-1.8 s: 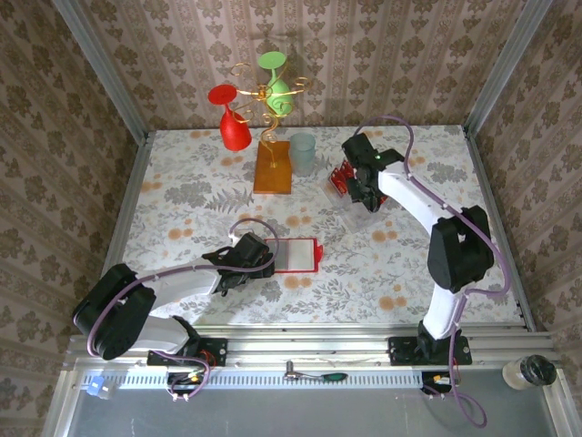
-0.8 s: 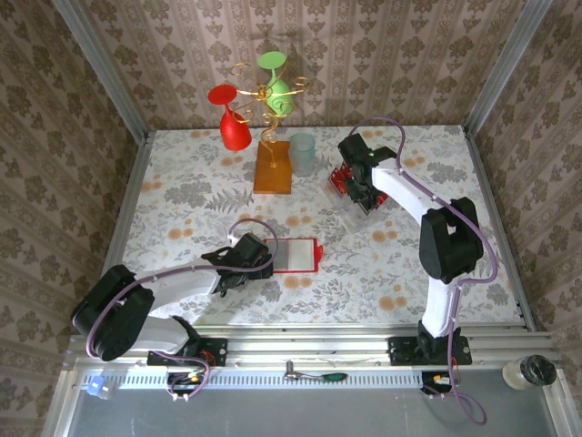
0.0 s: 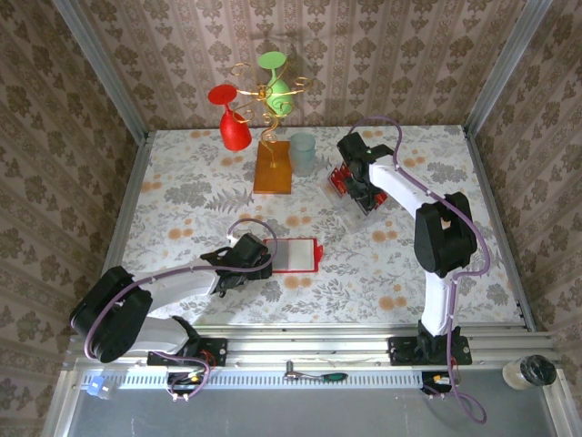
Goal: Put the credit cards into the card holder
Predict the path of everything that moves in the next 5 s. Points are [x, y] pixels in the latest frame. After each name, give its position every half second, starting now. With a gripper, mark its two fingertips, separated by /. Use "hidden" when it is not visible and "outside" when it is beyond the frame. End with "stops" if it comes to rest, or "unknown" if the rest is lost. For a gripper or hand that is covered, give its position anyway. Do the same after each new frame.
black credit card: [361, 203] [358, 200] [348, 194] [323, 217] [298, 240] [296, 241] stops
robot's right gripper: [362, 193]/[370, 191] [359, 194]/[360, 193] [348, 185]/[349, 185] [314, 234]/[315, 234] [305, 237]/[305, 237] [304, 237]/[304, 237] [302, 238]/[303, 238] stops

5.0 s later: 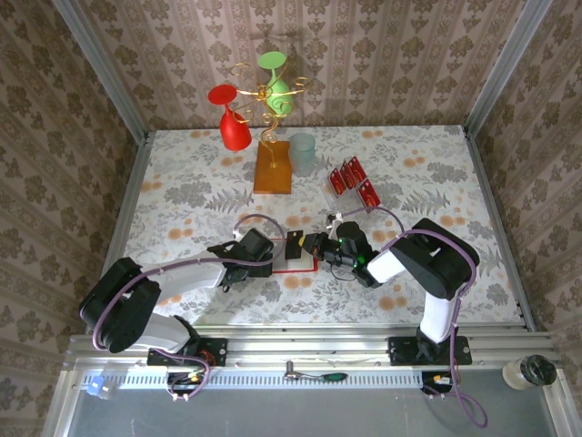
black credit card: [294, 245] [293, 246] [294, 250] [293, 253] [293, 254] [292, 255] [289, 255] [288, 255] [288, 255] [280, 255] [278, 255]
robot's right gripper: [301, 241]/[301, 241] [300, 242]/[300, 242] [301, 247]/[301, 247] [299, 250]/[300, 250] [300, 251]/[300, 251] [300, 252]/[300, 252] [293, 250]/[295, 252] [296, 246]/[302, 247] [295, 252]/[295, 252] [285, 254]/[285, 254] [289, 247]/[289, 247]

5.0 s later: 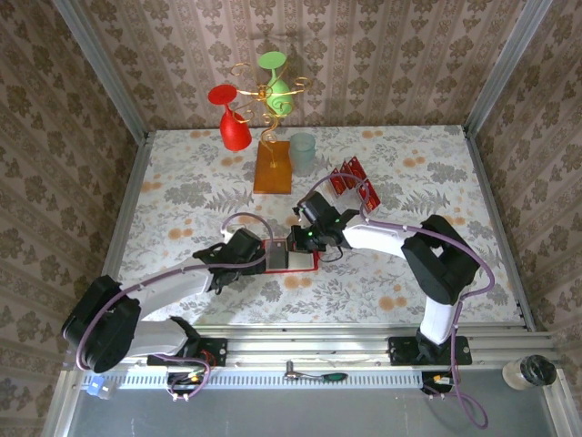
robot's right gripper: [289, 247]/[289, 247] [289, 250]/[289, 250] [284, 251]/[285, 251] [283, 251]/[283, 251] [289, 253]/[289, 253] [287, 259]/[287, 259] [284, 259]/[285, 259] [287, 243]/[288, 243] [284, 245]/[284, 245] [282, 246]/[283, 246] [280, 239]/[286, 239]

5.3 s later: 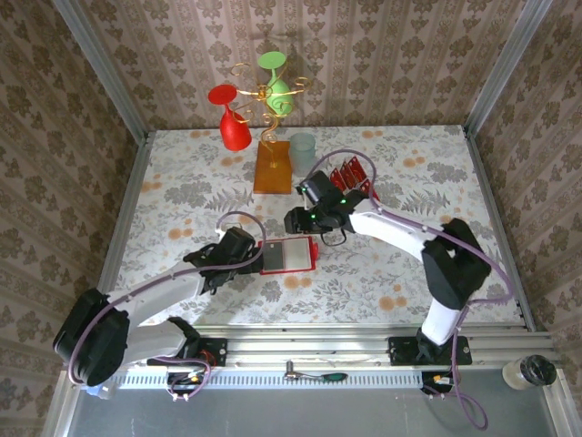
black credit card: [273, 257] [273, 257] [269, 257] [269, 256] [268, 255] [267, 255] [286, 256] hidden hidden hidden hidden
robot's left gripper: [222, 257]/[254, 255] [242, 247]/[272, 244] [252, 244]/[280, 241] [251, 244]/[279, 241] [252, 243]/[279, 241] [259, 236]/[285, 232] [279, 239]/[304, 235] [291, 248]/[317, 245] [290, 242]/[315, 239] [241, 219]/[266, 209] [211, 242]/[236, 227]
robot's right gripper: [289, 226]/[303, 226] [313, 244]/[327, 244] [317, 247]/[318, 247] [315, 247]/[316, 247] [314, 247]/[315, 247] [315, 249]/[315, 249] [314, 245]/[320, 246] [335, 224]/[344, 227] [340, 227]/[348, 230] [288, 233]/[293, 233] [258, 246]/[263, 245]

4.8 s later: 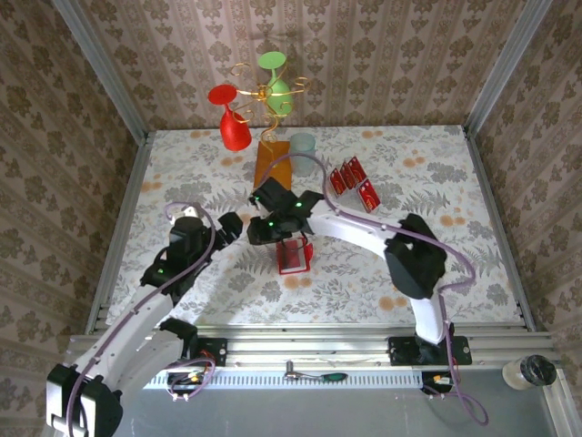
robot's left gripper: [211, 233]/[236, 218] [215, 247]/[241, 233] [239, 250]/[267, 244] [249, 251]/[278, 250] [250, 252]/[280, 253] [251, 252]/[280, 253] [252, 250]/[282, 251] [253, 252]/[282, 254] stops
robot's right gripper: [253, 238]/[258, 237] [288, 250]/[292, 249] [300, 253]/[304, 252] [300, 252]/[304, 252] [300, 252]/[304, 252] [300, 252]/[304, 252] [300, 253]/[304, 252] [301, 244]/[305, 244] [313, 233]/[321, 233] [309, 244]/[317, 244] [313, 245]/[313, 245]

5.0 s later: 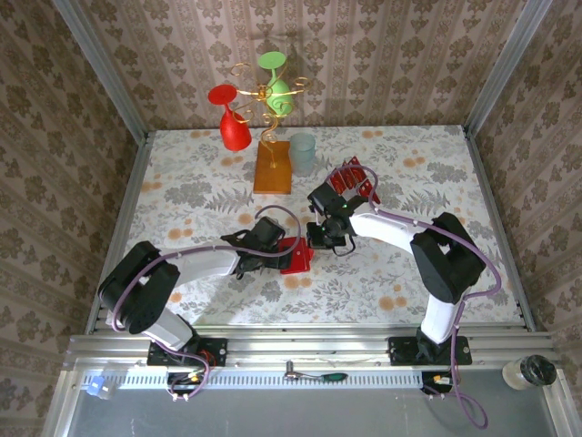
robot's left gripper: [254, 250]/[285, 255] [255, 250]/[285, 256] [255, 251]/[285, 256] [255, 251]/[285, 256] [255, 251]/[285, 256] [255, 251]/[285, 256] [250, 248]/[281, 251] [241, 235]/[272, 235] [222, 224]/[255, 222] [198, 220]/[233, 220] [169, 220]/[205, 218]
robot's right gripper: [313, 245]/[313, 245] [303, 246]/[303, 246] [299, 250]/[299, 250] [298, 250]/[298, 250] [298, 252]/[298, 252] [298, 252]/[298, 252] [291, 251]/[296, 251] [291, 229]/[300, 231] [331, 212]/[358, 219] [374, 218]/[407, 224] [396, 218]/[431, 225]

